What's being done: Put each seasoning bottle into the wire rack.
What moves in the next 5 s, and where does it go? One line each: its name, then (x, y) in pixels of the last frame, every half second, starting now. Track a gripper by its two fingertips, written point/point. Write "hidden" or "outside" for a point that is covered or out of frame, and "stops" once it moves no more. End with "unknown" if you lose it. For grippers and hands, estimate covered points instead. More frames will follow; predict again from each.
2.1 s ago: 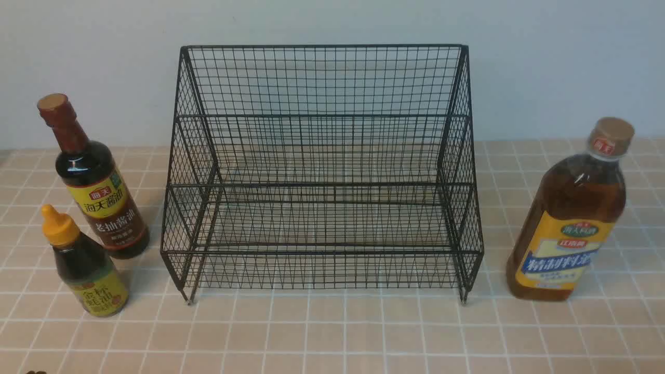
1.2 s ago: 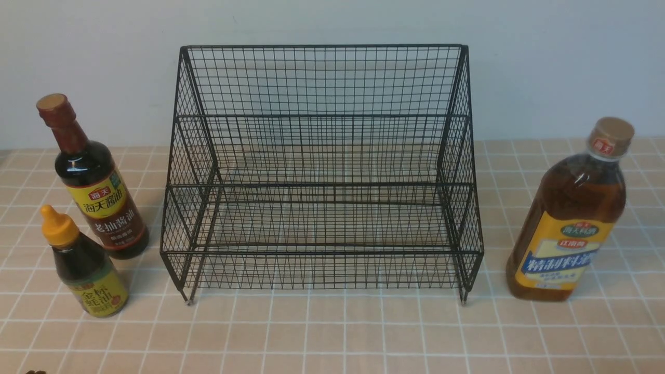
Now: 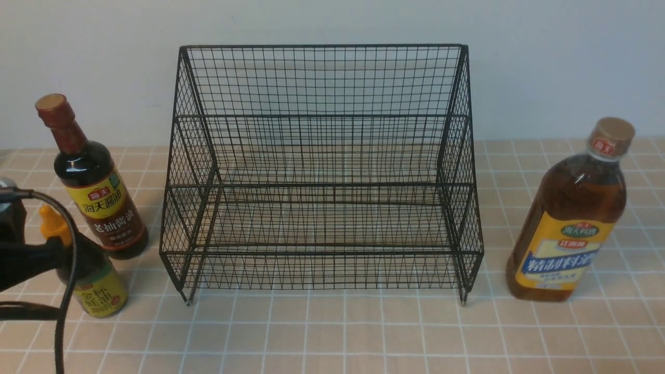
small sauce bottle with yellow nozzle cap: (86, 267) (86, 267) (86, 267) (85, 267) (74, 254) (134, 191) (199, 198) (210, 224) stops
robot's left gripper: outside/(14, 204) (11, 192)/(68, 187) (40, 218)/(91, 215) (56, 218)/(85, 216) (43, 186)/(75, 188) (146, 123)/(175, 131) (196, 128)/(221, 135) (215, 161)/(239, 169) (179, 115)/(229, 130) outside/(35, 40) (14, 51)/(76, 54)

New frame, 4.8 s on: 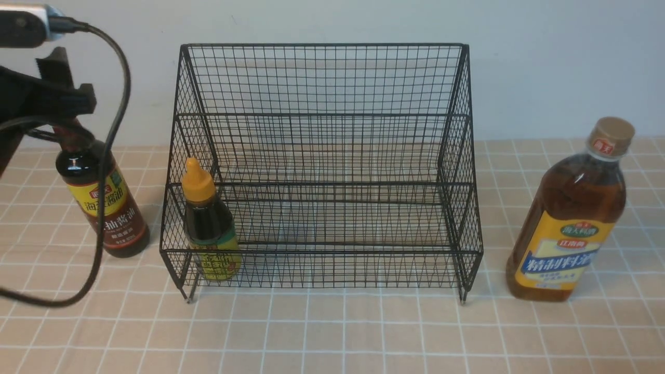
dark soy sauce bottle with red neck: (98, 187) (98, 187) (98, 187) (95, 174) (43, 87) (102, 62) (173, 88) (176, 86) (185, 66) (204, 83) (223, 109)
robot's left gripper: outside/(60, 51) (12, 65)/(73, 67) (32, 98)/(87, 99) (64, 95)/(93, 98) outside outside outside outside outside outside outside

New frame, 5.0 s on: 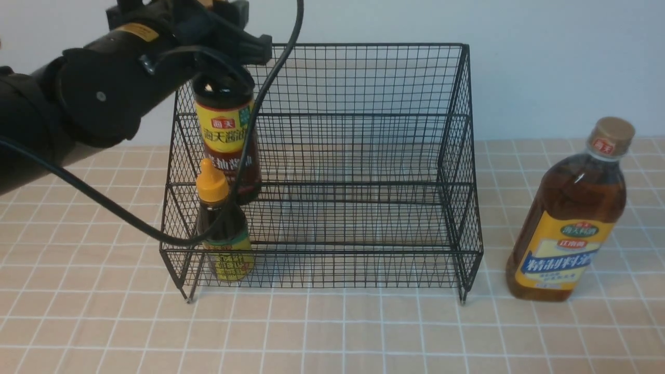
dark soy sauce bottle with red neck: (224, 111) (242, 149) stops
robot's left gripper: (222, 1)/(248, 6) (245, 55)/(267, 59) (235, 39)/(275, 50) (234, 33)/(243, 36) (87, 155)/(87, 155) outside outside outside outside stops

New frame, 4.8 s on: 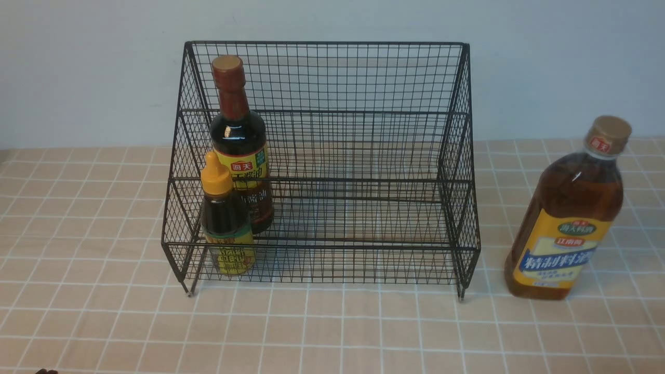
amber cooking wine bottle: (570, 217) (570, 217) (570, 217) (570, 217) (570, 217) (571, 212) (587, 130) (582, 10) (444, 5) (415, 42) (414, 86)
robot's right gripper: outside outside outside outside (592, 102)/(655, 98) (565, 148)/(600, 144) (588, 17)/(624, 9) outside outside outside (392, 33)/(416, 25)

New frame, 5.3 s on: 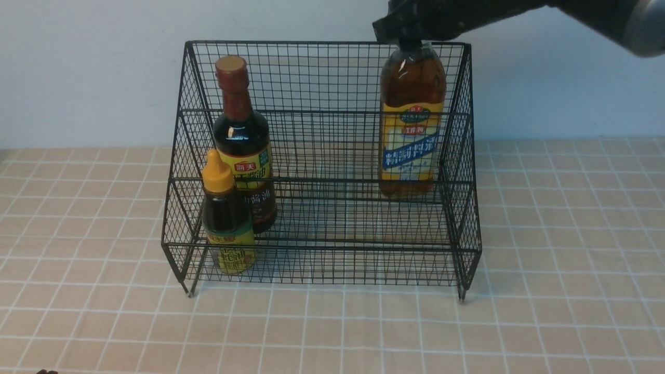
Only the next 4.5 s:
robot's right gripper: (385, 35)/(415, 25) outside outside outside outside outside outside stops

